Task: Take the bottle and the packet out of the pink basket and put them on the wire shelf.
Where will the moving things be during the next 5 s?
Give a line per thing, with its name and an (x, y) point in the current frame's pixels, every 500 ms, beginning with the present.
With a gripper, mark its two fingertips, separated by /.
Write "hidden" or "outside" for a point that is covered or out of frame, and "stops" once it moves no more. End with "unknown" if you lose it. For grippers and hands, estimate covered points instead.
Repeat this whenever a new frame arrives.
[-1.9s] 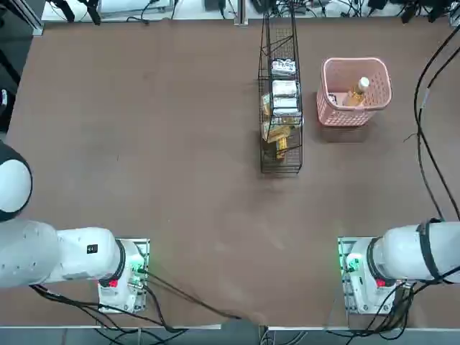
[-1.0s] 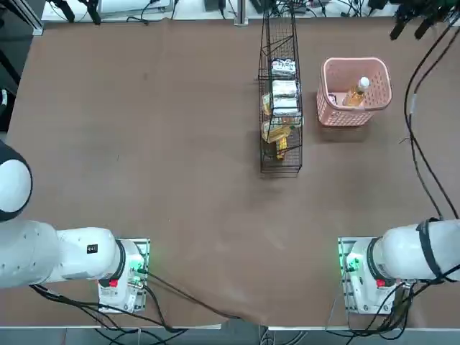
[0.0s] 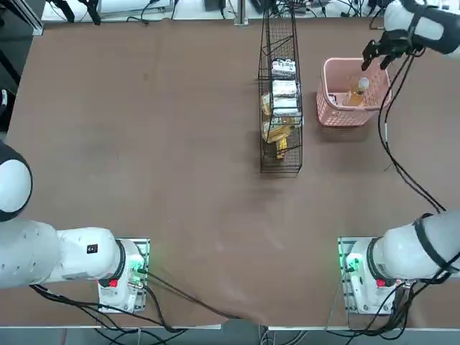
right gripper: (363, 70)/(382, 68) (355, 76)/(373, 75) (353, 84)/(370, 82) (352, 88)/(370, 85) (353, 88)/(370, 86) (352, 89)/(369, 86) (352, 89)/(369, 87) (352, 90)/(369, 87) stops

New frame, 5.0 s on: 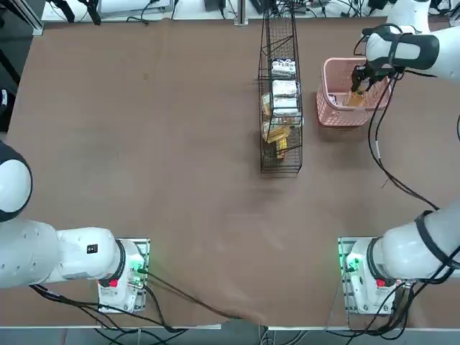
bottle of yellow drink with white cap: (356, 94) (359, 90) (369, 72) (374, 50) (362, 32) (347, 20) (333, 19) (321, 25) (309, 34) (298, 43) (291, 52)
right gripper: (354, 91)/(367, 90) (356, 85)/(370, 85) (367, 64)/(381, 64) (373, 41)/(389, 41) (364, 20)/(380, 23) (352, 6)/(366, 12) (341, 5)/(354, 13) (329, 10)/(339, 20) (316, 20)/(325, 31) (304, 33)/(313, 44) (298, 43)/(306, 53)

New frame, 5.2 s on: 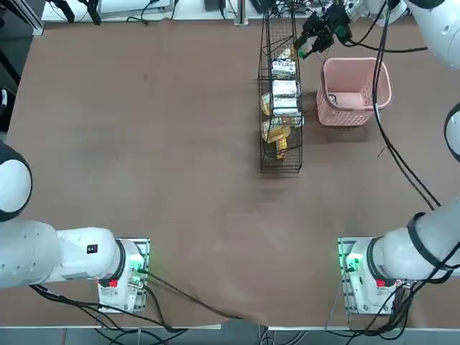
bottle of yellow drink with white cap: (289, 56) (286, 61) (284, 66) (282, 70) (281, 72) (280, 74) stops
right gripper: (295, 47)/(303, 58) (293, 50)/(302, 61) (289, 53)/(299, 63) (287, 56)/(299, 65) (287, 55)/(298, 66) (287, 50)/(298, 62) (294, 44)/(306, 56) (303, 37)/(314, 50) (322, 34)/(335, 44) (340, 42)/(355, 45) (345, 52)/(363, 54)

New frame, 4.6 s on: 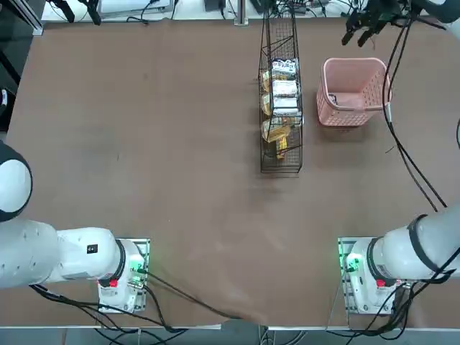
right gripper: (344, 44)/(360, 45) (346, 55)/(364, 57) (345, 68)/(364, 70) (338, 80)/(357, 83) (334, 89)/(353, 91) (333, 96)/(351, 97) (333, 100)/(350, 102) (333, 100)/(349, 104) stops

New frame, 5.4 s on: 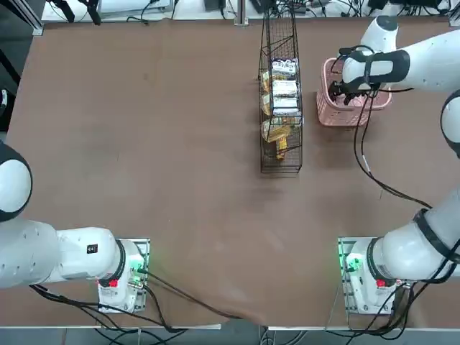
small white printed packet: (332, 101) (332, 101) hidden hidden hidden hidden hidden hidden hidden (337, 100) (340, 96)

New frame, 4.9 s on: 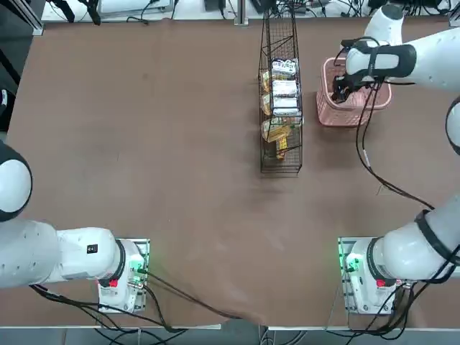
small white printed packet: (338, 98) (348, 88) (359, 65) (366, 38) (360, 20) (349, 8) (334, 8) (321, 8) (309, 10) (297, 13) (290, 17)
right gripper: (333, 98)/(340, 102) (342, 91)/(351, 94) (354, 71)/(365, 72) (360, 46)/(373, 46) (355, 28)/(367, 29) (346, 16)/(356, 15) (328, 19)/(337, 15) (319, 22)/(326, 17) (310, 25)/(316, 17) (301, 29)/(305, 18) (295, 33)/(299, 20)

